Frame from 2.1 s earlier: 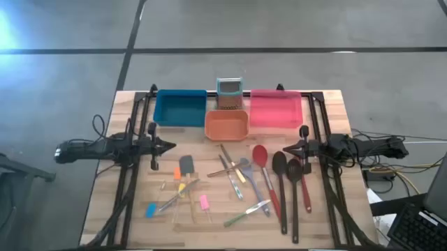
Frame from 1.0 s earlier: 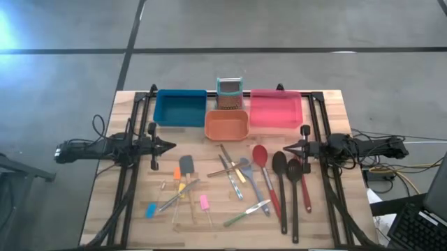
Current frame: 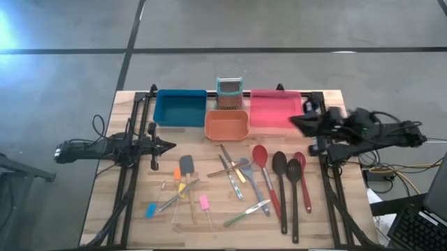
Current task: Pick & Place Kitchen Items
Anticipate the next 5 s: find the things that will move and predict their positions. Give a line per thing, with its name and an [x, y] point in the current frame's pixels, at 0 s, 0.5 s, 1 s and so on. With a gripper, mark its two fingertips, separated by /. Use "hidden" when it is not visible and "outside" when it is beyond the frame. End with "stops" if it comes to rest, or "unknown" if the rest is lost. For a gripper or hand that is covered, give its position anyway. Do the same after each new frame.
copper table knife: [229, 169] [229, 169] [229, 169] [229, 169] [229, 169] [229, 169] [229, 169] [229, 168] [228, 165] [225, 156] [221, 142]
robot's right gripper: [286, 119]/[286, 119] [240, 149]/[240, 149] [236, 169]/[235, 165] [234, 175]/[232, 169] [229, 174]/[227, 168] [230, 171]/[229, 167] [229, 171]/[228, 168] [231, 171]/[230, 169] [229, 169]/[229, 168] [222, 151]/[222, 150] [209, 122]/[209, 122]

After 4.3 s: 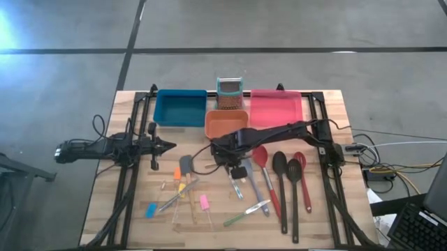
copper table knife: [226, 162] [223, 148] [219, 133] [220, 128] [225, 129] stops
robot's right gripper: [228, 162]/[227, 161] [213, 129]/[213, 129] [214, 124]/[213, 123] [220, 129]/[219, 129] [224, 131]/[223, 130] [224, 131]/[222, 128] [227, 128]/[226, 124] [247, 143]/[248, 141] [265, 164]/[266, 163] [281, 179]/[283, 178] [279, 186]/[286, 184]

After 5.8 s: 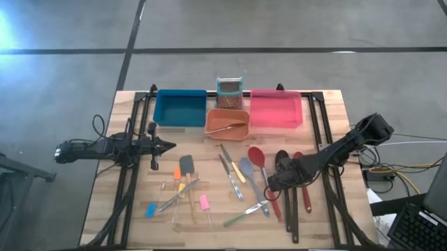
black solid serving spoon: [286, 187] [281, 185] [279, 155] [291, 107] [293, 97] [293, 96] [289, 102] [284, 107] [283, 110] stops
robot's right gripper: [280, 185]/[285, 183] [275, 182]/[277, 182] [275, 152]/[277, 151] [287, 103]/[289, 102] [295, 94]/[297, 92] [288, 99]/[289, 97] [284, 104]/[285, 102] [278, 110]/[279, 108] [279, 113]/[280, 111] [277, 114]/[279, 112] [276, 113]/[280, 109]

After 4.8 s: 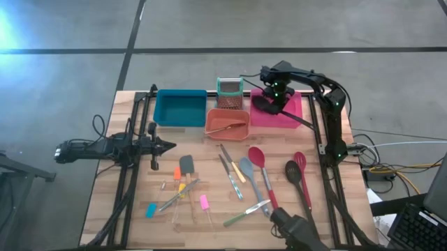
robot's left gripper: [177, 146]/[177, 146] [177, 146]/[177, 146] [177, 146]/[177, 146] [177, 146]/[177, 146] [177, 146]/[177, 146] [177, 146]/[177, 146] [177, 146]/[177, 146] [177, 145]/[177, 146] [173, 138]/[173, 139] [147, 122]/[147, 122] [161, 124]/[161, 125]
robot's right gripper: [275, 115]/[279, 112] [279, 104]/[283, 100] [285, 98]/[289, 95] [280, 106]/[282, 103] [279, 123]/[280, 122] [290, 126]/[290, 126] [307, 136]/[307, 136] [319, 133]/[319, 133] stops

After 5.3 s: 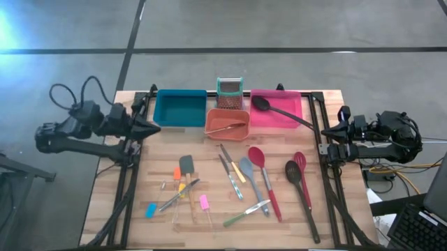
robot's left gripper: [174, 132]/[173, 133] [178, 147]/[178, 148] [188, 162]/[188, 163] [199, 170]/[198, 171] [205, 179]/[205, 180] [206, 191]/[202, 195] [208, 190]/[200, 199] [206, 193]/[199, 201] [208, 196]/[201, 205] [204, 198]/[202, 200] [206, 198]/[205, 198]

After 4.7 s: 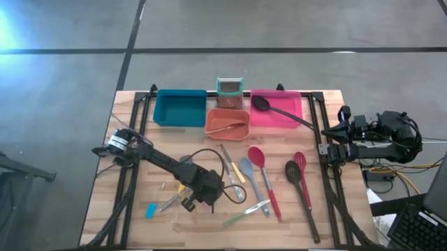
pink spatula with clear handle: [213, 208] [213, 207] [213, 200] [215, 183] [209, 145] [193, 112] [185, 103] [182, 108] [182, 110] [182, 114] [182, 116]
robot's left gripper: [204, 199]/[203, 199] [206, 197]/[206, 197] [206, 196]/[206, 196] [206, 187]/[206, 187] [200, 143]/[200, 143] [177, 103]/[177, 104] [169, 108]/[169, 108] [170, 110]/[170, 111] [170, 111]/[171, 113] [166, 106]/[169, 112] [164, 96]/[168, 102]

